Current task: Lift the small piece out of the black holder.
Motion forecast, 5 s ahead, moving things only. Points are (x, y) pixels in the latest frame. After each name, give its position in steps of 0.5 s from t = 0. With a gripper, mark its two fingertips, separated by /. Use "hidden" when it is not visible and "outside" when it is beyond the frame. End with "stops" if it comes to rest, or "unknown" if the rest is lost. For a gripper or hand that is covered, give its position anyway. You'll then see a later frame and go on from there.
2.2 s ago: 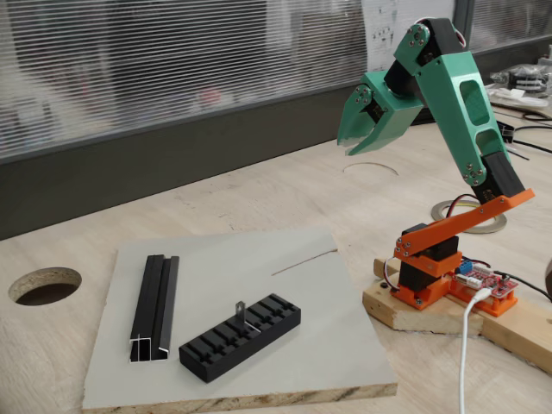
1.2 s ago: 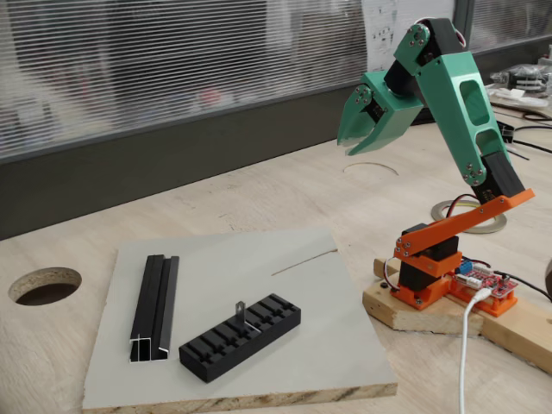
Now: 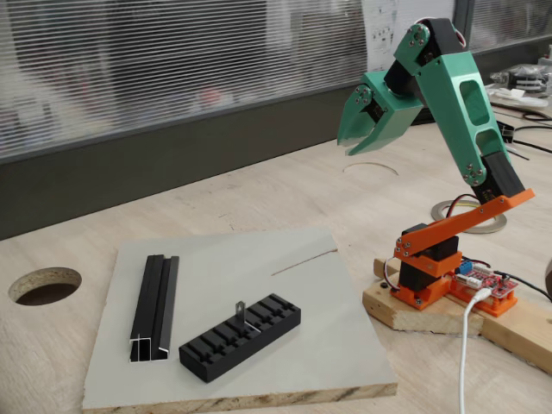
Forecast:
gripper: (366, 170)/(375, 168) (366, 170)/(375, 168) (366, 170)/(375, 168) (366, 170)/(375, 168) (366, 170)/(375, 168) (349, 186)/(356, 183) (330, 258)/(330, 252) (306, 278)/(305, 272) (281, 288)/(275, 282) (274, 304)/(262, 293) (268, 316)/(254, 299)

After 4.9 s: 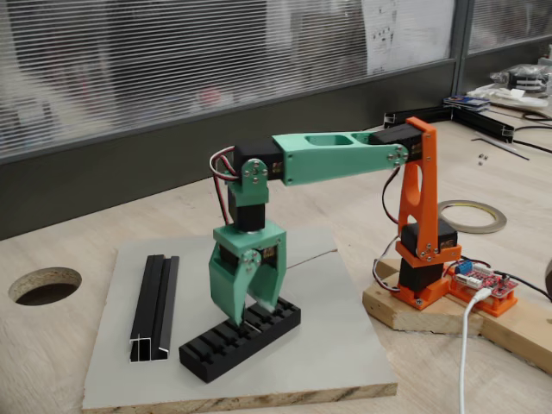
gripper: (271, 322)/(255, 304) (263, 310)/(246, 295) (232, 313)/(216, 294) (251, 313)/(234, 296) (255, 321)/(238, 305) (257, 329)/(237, 313) (256, 329)/(237, 313) (244, 330)/(225, 313) (241, 331)/(222, 314) (242, 331)/(219, 315) (242, 330)/(218, 315)

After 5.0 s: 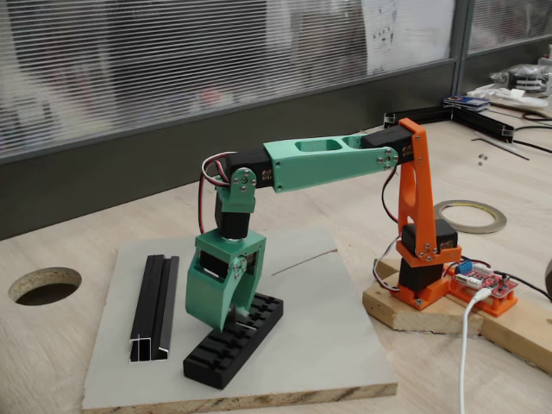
small metal L-bracket: (238, 323) (238, 323) (239, 320) (241, 317) (239, 306) (234, 289) (230, 272) (228, 256) (229, 240) (229, 224) (229, 207)
gripper: (242, 330)/(218, 315) (242, 331)/(219, 316) (241, 328)/(235, 325) (240, 324)/(235, 320) (240, 323)/(239, 322) (239, 320)/(238, 319) (226, 279)/(225, 278) (224, 250)/(223, 249) (225, 239)/(224, 238) (227, 228)/(226, 226) (228, 208)/(227, 207)

